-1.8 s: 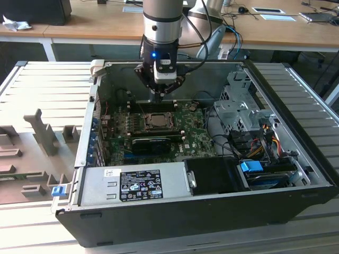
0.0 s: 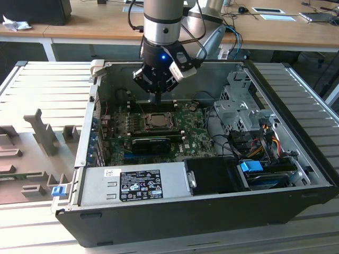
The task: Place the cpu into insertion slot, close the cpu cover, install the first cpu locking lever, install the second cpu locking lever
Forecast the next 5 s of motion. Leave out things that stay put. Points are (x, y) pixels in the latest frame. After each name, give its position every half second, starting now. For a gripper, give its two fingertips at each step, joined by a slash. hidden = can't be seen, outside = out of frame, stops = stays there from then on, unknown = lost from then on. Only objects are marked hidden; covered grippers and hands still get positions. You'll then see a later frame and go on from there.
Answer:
thin metal cpu locking lever: (141, 108) (141, 108) (141, 108) (141, 108) (141, 108) (141, 108) (141, 108) (141, 108) (142, 107) (152, 109) (155, 109)
gripper: (157, 107)/(157, 107) (157, 107)/(157, 107) (154, 107)/(154, 107) (153, 107)/(153, 107) (150, 108)/(149, 108) (142, 108)/(142, 108) (133, 110)/(133, 110) (131, 105)/(131, 105) (139, 104)/(139, 104) (151, 103)/(151, 103) (152, 102)/(152, 102)

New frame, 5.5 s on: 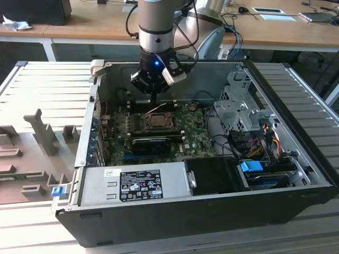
gripper: (153, 105)/(153, 105) (155, 107)/(155, 107) (157, 108)/(157, 108) (159, 109)/(159, 109) (159, 110)/(159, 111) stops

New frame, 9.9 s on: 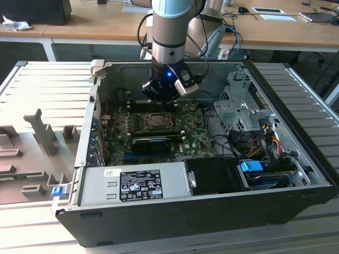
gripper: (163, 112)/(163, 112) (164, 113)/(163, 113) (164, 115)/(164, 115) (164, 111)/(164, 111) (165, 120)/(165, 120) (166, 125)/(166, 125) (163, 129)/(163, 129) (163, 129)/(163, 129) (163, 129)/(162, 129) (157, 130)/(157, 130) (154, 130)/(154, 130)

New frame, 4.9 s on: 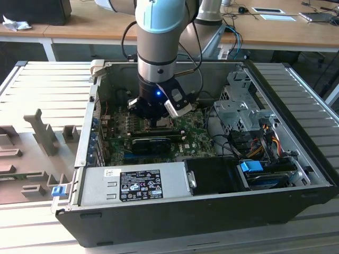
gripper: (154, 130)/(154, 130) (153, 131)/(153, 131) (151, 132)/(151, 132) (150, 133)/(149, 133) (149, 133)/(149, 133) (147, 134)/(147, 134) (146, 134)/(146, 135) (146, 135)/(146, 135) (146, 134)/(146, 134) (145, 134)/(144, 134) (144, 132)/(144, 132)

